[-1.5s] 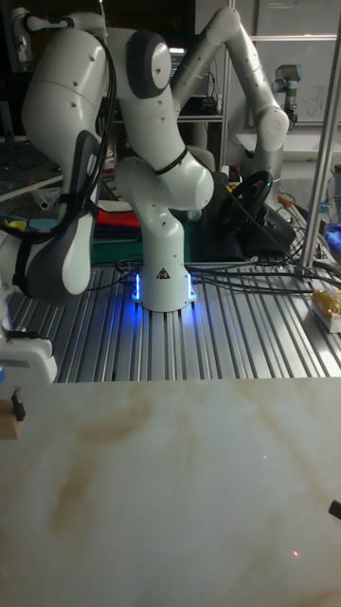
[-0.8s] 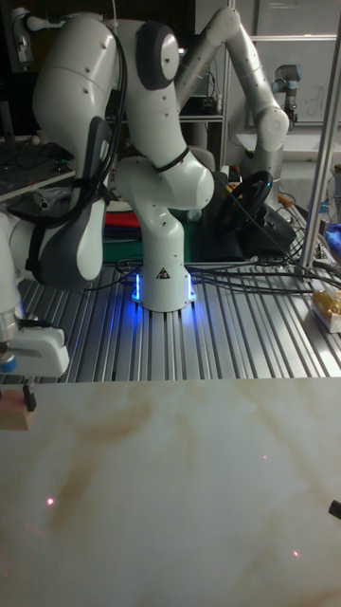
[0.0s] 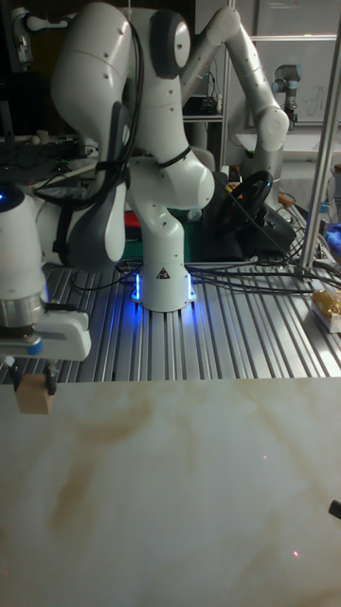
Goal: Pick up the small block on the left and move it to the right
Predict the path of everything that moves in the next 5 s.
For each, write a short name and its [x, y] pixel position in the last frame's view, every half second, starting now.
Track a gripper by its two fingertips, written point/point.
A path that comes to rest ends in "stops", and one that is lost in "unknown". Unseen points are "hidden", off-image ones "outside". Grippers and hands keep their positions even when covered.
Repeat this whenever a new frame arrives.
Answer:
small wooden block: [35, 394] [40, 394] [45, 394] [45, 396] [44, 398] [43, 401] [43, 401] [42, 401] [44, 401] [46, 400] [50, 400]
robot gripper: [17, 391]/[52, 394] [22, 391]/[57, 394] [27, 391]/[62, 394] [26, 393]/[61, 396] [25, 395]/[61, 398] [25, 397]/[60, 401] [24, 399]/[60, 400] [24, 400]/[60, 399] [25, 401]/[62, 398] [27, 401]/[64, 397] [30, 400]/[66, 398]

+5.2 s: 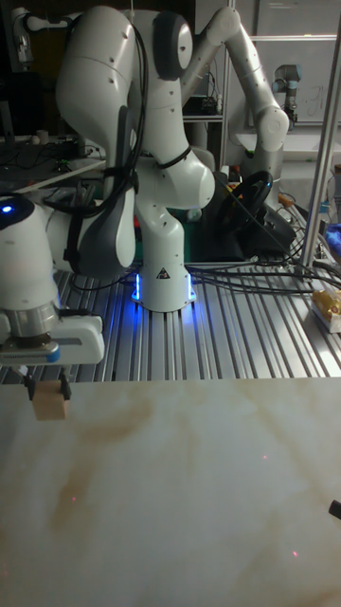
small wooden block: [51, 400] [69, 398] [87, 396] [105, 392] [120, 388] [136, 384] [150, 381] [163, 381] [176, 380] [185, 376] [193, 372]
robot gripper: [31, 400]/[67, 398] [50, 397]/[85, 397] [69, 394]/[103, 395] [88, 390]/[122, 392] [104, 386]/[137, 387] [119, 382]/[152, 383] [133, 379]/[166, 381] [147, 378]/[180, 380] [159, 377]/[192, 379] [169, 373]/[201, 376] [177, 369]/[209, 371]

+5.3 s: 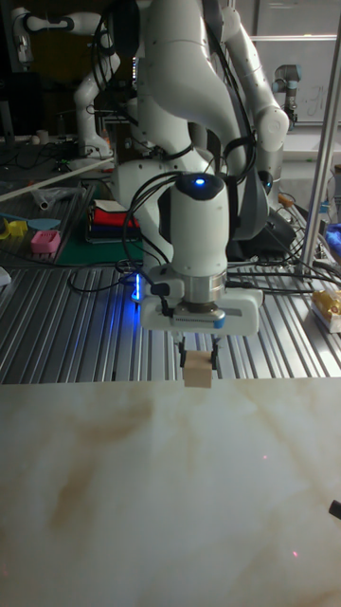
small wooden block: [198, 369] [204, 369] [210, 370] [209, 375] [208, 380] [208, 384] [208, 387] stops
robot gripper: [182, 366]/[214, 369] [188, 366]/[220, 369] [195, 366]/[227, 370] [194, 372]/[226, 376] [192, 377]/[225, 381] [192, 380]/[225, 384] [192, 384]/[225, 387] [192, 386]/[225, 390] stops

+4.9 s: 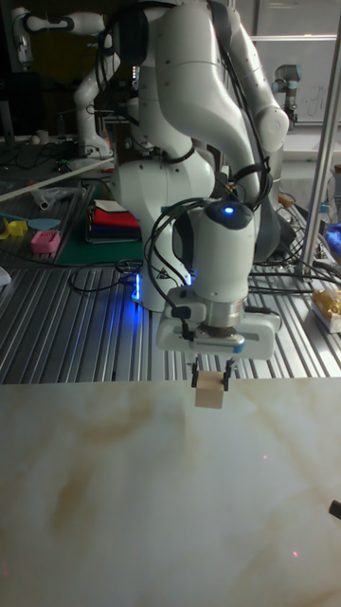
small wooden block: [209, 390] [210, 389] [210, 387] [211, 389] [213, 398] [216, 408] [218, 417] [219, 419] [220, 421] stops
robot gripper: [194, 386]/[226, 390] [194, 386]/[226, 389] [194, 385]/[226, 387] [195, 387]/[227, 389] [197, 397]/[229, 398] [200, 407]/[232, 408] [202, 415]/[234, 416] [203, 417]/[235, 419] [204, 419]/[236, 420] [204, 420]/[237, 422] [205, 421]/[237, 423]

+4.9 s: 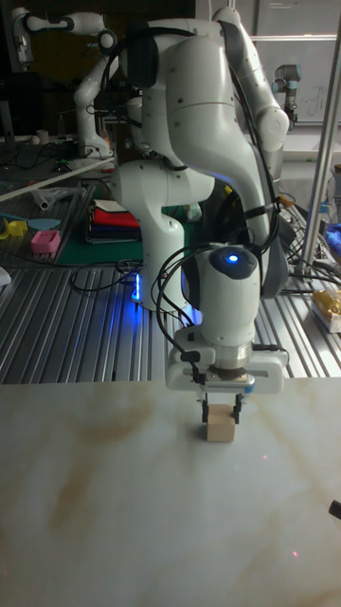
robot gripper: [205, 421]/[237, 423] [204, 421]/[237, 423] [204, 421]/[238, 423] [204, 421]/[238, 424] [197, 421]/[246, 424] [200, 418]/[241, 421] [203, 416]/[235, 418] [206, 413]/[230, 415] [209, 411]/[225, 412] [212, 408]/[220, 409] [203, 403]/[209, 403]

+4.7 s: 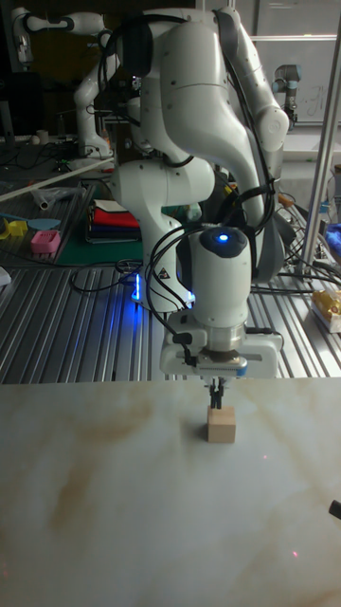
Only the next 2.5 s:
robot gripper: [213, 408]/[219, 408] [197, 400]/[203, 400] [181, 392]/[187, 392] [170, 387]/[177, 387] [169, 386]/[175, 386] [167, 384]/[173, 384]

